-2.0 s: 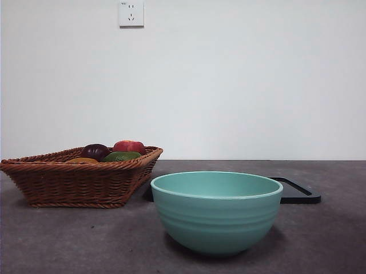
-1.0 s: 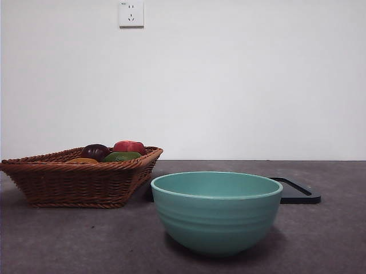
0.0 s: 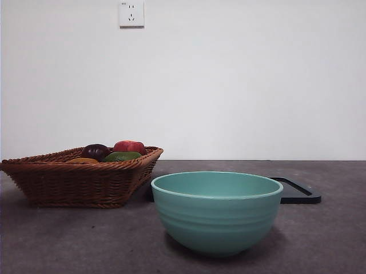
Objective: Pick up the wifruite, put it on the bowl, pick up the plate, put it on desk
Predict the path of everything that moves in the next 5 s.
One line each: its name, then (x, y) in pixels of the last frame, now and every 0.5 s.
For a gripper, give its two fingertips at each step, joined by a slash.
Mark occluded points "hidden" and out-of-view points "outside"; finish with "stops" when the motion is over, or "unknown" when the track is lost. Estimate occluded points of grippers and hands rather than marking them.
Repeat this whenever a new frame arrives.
brown kiwifruit: (82, 171) (82, 171) (82, 171) (82, 171) (85, 160) (93, 131) (144, 88) (205, 160) (214, 204) (220, 214) (221, 214)
left gripper: outside outside (49, 88)/(92, 74) (64, 154)/(105, 150) (69, 162)/(106, 162) (79, 129)/(113, 135) (130, 90)/(170, 89) (191, 159)/(233, 169) (200, 204)/(239, 216) (204, 204)/(246, 215) outside

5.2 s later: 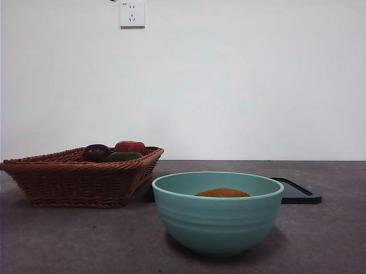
teal bowl: (217, 212) (217, 212) (217, 212) (217, 212) (217, 212) (208, 189) (216, 160) (226, 156) (220, 171) stops
left gripper: outside (46, 53)/(49, 50) (47, 51)/(50, 48) (49, 50)/(52, 47) (52, 49)/(55, 46) stops
right gripper: outside outside outside (285, 80)/(324, 109) (241, 180)/(270, 182) (236, 167)/(250, 167) (244, 143)/(250, 144) (250, 144)/(254, 146) (243, 150)/(251, 151) (248, 119)/(265, 121) (303, 19)/(315, 28)

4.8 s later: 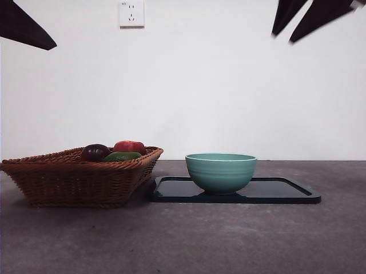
brown kiwifruit: hidden hidden hidden hidden hidden hidden hidden hidden (225, 169) (221, 129) (209, 43)
left gripper: (53, 49)/(57, 46) (57, 46)/(59, 43) (59, 46)/(62, 43) (108, 32)/(113, 29) (172, 74)/(190, 65) (208, 132)/(231, 128) (216, 159)/(237, 162) (217, 168)/(235, 171) (219, 170)/(237, 174) (212, 129)/(235, 131) (197, 41)/(224, 39)
right gripper: (274, 35)/(291, 42) (338, 0)/(345, 11) (348, 0)/(358, 22) (348, 0)/(358, 22) (349, 0)/(358, 22) (352, 2)/(361, 23) (356, 4)/(364, 25) stops

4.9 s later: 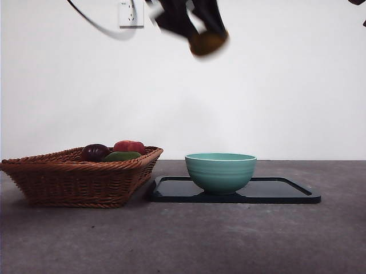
brown kiwifruit: (209, 43) hidden (75, 50) (86, 150) (84, 166) (83, 171) stops
left gripper: (197, 41)/(224, 39) outside (59, 47)/(97, 45) (74, 148)/(106, 149) (69, 165)/(100, 165) (63, 171)/(103, 168) (68, 113)/(112, 98) (58, 49)/(80, 36) (43, 21)/(46, 18) stops
right gripper: (356, 4)/(364, 25) (356, 4)/(364, 25) (357, 2)/(364, 23) (357, 2)/(364, 23) (356, 1)/(363, 22) (356, 1)/(363, 22) (350, 0)/(359, 20) (346, 0)/(356, 18) (313, 11)/(335, 32) (259, 74)/(291, 90) (243, 142)/(270, 150)

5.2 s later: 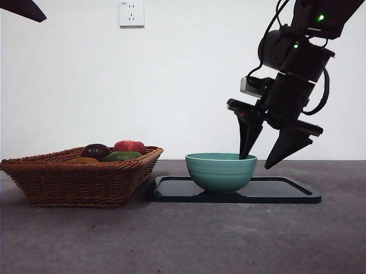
teal bowl: (221, 173) (222, 162) (235, 84) (259, 97) (233, 192) (233, 212) stops
right gripper: (241, 162)/(266, 168) (247, 152)/(255, 154) (264, 74)/(269, 77) (291, 76)/(301, 80) (265, 172)/(273, 172) (259, 185)/(276, 187) (271, 60)/(288, 67) (323, 0)/(337, 2) (333, 0)/(347, 2) outside outside

